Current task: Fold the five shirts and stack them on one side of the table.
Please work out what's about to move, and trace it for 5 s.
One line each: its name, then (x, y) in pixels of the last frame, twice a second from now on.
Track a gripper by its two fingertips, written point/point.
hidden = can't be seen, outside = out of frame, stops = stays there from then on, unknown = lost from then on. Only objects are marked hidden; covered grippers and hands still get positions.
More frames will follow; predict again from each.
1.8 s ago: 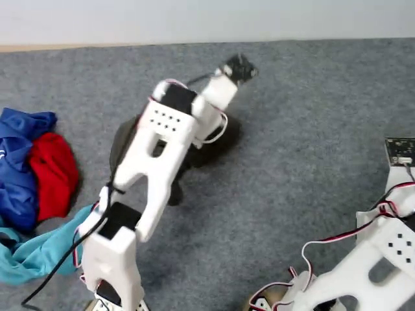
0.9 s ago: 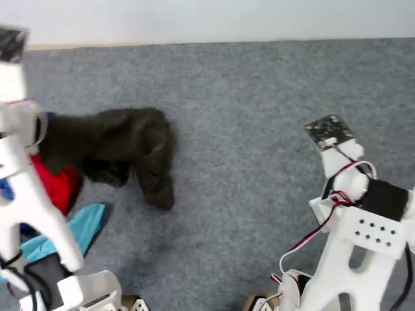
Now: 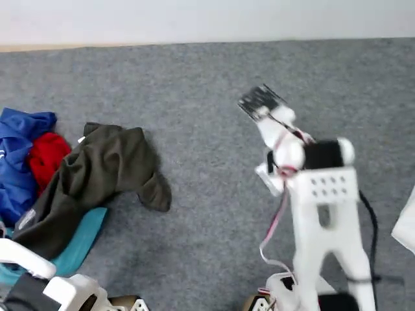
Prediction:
dark olive green shirt: (89, 181) (89, 181) (91, 181) (93, 181) (118, 163) (144, 145) (188, 109) (201, 130) (194, 121) (188, 129) (187, 179)
left gripper: (6, 233)/(12, 229) (13, 232)/(18, 228) (25, 223)/(30, 219) (36, 213)/(42, 211) (43, 189)/(49, 187) (50, 165)/(56, 163) (80, 110)/(86, 110) (85, 119)/(91, 119) (75, 109)/(81, 109) (79, 119)/(85, 119) (108, 174)/(113, 175)
right gripper: (270, 167)/(276, 163) (193, 137)/(201, 131) (148, 144)/(156, 135) (102, 152)/(112, 140) (147, 127)/(154, 118) (191, 101)/(197, 96) (268, 69)/(274, 66) (278, 100)/(284, 96) (273, 96)/(279, 92) (261, 111)/(267, 107) (238, 174)/(243, 171)

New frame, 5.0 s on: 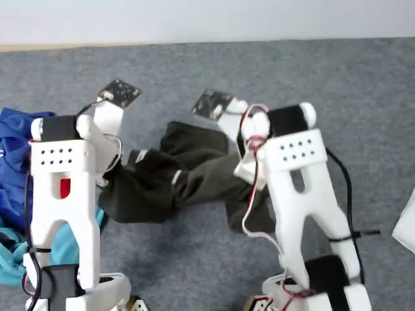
dark olive green shirt: (187, 179) (187, 185) (187, 191) (188, 192) (189, 192) (189, 192) (189, 192) (189, 192) (187, 192) stops
left gripper: (108, 174)/(113, 175) (99, 178)/(105, 179) (92, 183)/(97, 183) (89, 192)/(95, 193) (89, 194)/(94, 194) (89, 194)/(94, 194) (89, 194)/(94, 194) (89, 195)/(95, 196) stops
right gripper: (238, 174)/(243, 171) (241, 194)/(247, 191) (243, 210)/(250, 206) (238, 206)/(250, 200) (229, 207)/(244, 200) (225, 224)/(241, 216) (225, 216)/(241, 208) (226, 218)/(241, 210) (226, 244)/(239, 236) (225, 241)/(233, 236) (224, 228)/(229, 224)

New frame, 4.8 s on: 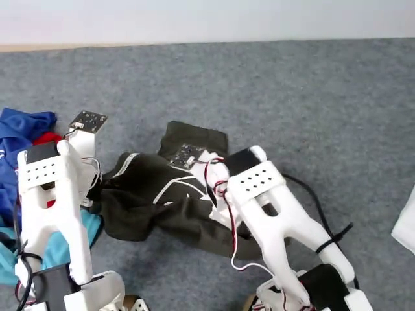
dark olive green shirt: (185, 192) (186, 192) (187, 192) (188, 192) (191, 189) (191, 187) (191, 187) (190, 187) (190, 187) stops
left gripper: (90, 196)/(96, 198) (90, 196)/(96, 198) (90, 196)/(96, 198) (90, 196)/(96, 198) (90, 196)/(96, 198) (88, 194)/(95, 195) (86, 190)/(93, 190) (75, 194)/(93, 192) (64, 198)/(93, 193) (65, 202)/(94, 197) (69, 205)/(95, 202)
right gripper: (223, 229)/(228, 226) (226, 225)/(231, 222) (229, 220)/(234, 217) (233, 208)/(239, 205) (243, 165)/(248, 162) (247, 152)/(253, 149) (252, 154)/(257, 152) (249, 157)/(257, 153) (246, 159)/(256, 155) (240, 160)/(251, 155) (234, 160)/(245, 156)

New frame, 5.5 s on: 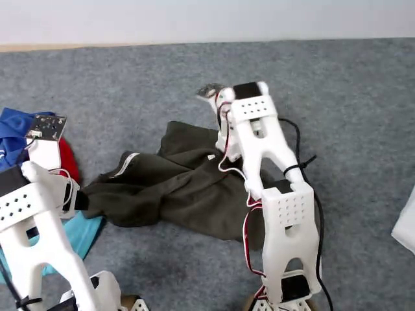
dark olive green shirt: (185, 188) (191, 185) (196, 180) (200, 170) (204, 161) (202, 128) (207, 114) (204, 138) (120, 146) (73, 169) (137, 162)
left gripper: (73, 209)/(96, 206) (103, 204)/(116, 205) (118, 191)/(125, 193) (110, 164)/(117, 166) (103, 137)/(109, 138) (85, 73)/(93, 75) (65, 40)/(74, 41) (67, 60)/(76, 61) (24, 79)/(33, 79) (40, 89)/(51, 89) (82, 97)/(90, 98)
right gripper: (228, 161)/(239, 156) (240, 149)/(247, 146) (249, 136)/(255, 134) (255, 122)/(260, 119) (260, 108)/(266, 105) (299, 75)/(306, 71) (355, 76)/(363, 73) (369, 88)/(380, 83) (373, 118)/(393, 110) (359, 139)/(382, 131) (323, 135)/(341, 127)

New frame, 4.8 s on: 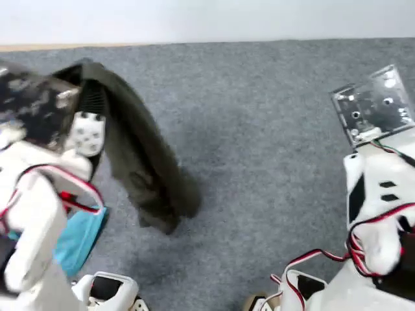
dark olive green shirt: (133, 154) (143, 174) (146, 180) (144, 181) (142, 181) (142, 181) (138, 182) (149, 182) (155, 153) (149, 122) (151, 118)
left gripper: (80, 71)/(89, 72) (85, 137)/(91, 137) (86, 157)/(91, 157) (87, 156)/(92, 156) (83, 157)/(88, 157) (79, 156)/(85, 156) (72, 153)/(78, 152) (74, 161)/(80, 160) (67, 137)/(73, 137) (42, 85)/(50, 85) (7, 62)/(17, 62)
right gripper: (355, 115)/(376, 107) (274, 166)/(288, 157) (210, 195)/(224, 185) (182, 208)/(196, 197) (181, 203)/(191, 195) (189, 183)/(194, 180) (182, 184)/(187, 180) (216, 168)/(221, 164) (228, 108)/(234, 105) (242, 75)/(249, 70) (281, 63)/(289, 57)

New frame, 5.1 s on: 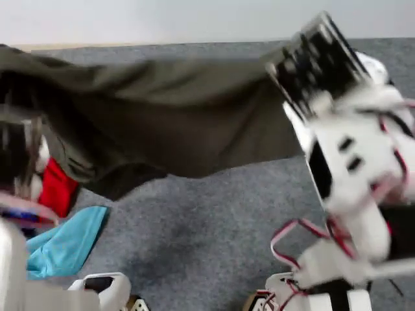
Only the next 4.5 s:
dark olive green shirt: (152, 119) (143, 178) (163, 189) (168, 189) stops
left gripper: (0, 60)/(10, 60) (22, 87)/(32, 89) (99, 126)/(105, 128) (117, 134)/(122, 136) (115, 137)/(120, 139) (113, 134)/(118, 136) (114, 140)/(120, 142) stops
right gripper: (290, 61)/(298, 55) (271, 139)/(278, 133) (259, 140)/(265, 136) (248, 130)/(254, 126) (239, 125)/(246, 121) (225, 135)/(238, 128) (220, 149)/(231, 144) (221, 137)/(227, 134) (224, 125)/(229, 122) (230, 122)/(235, 119)

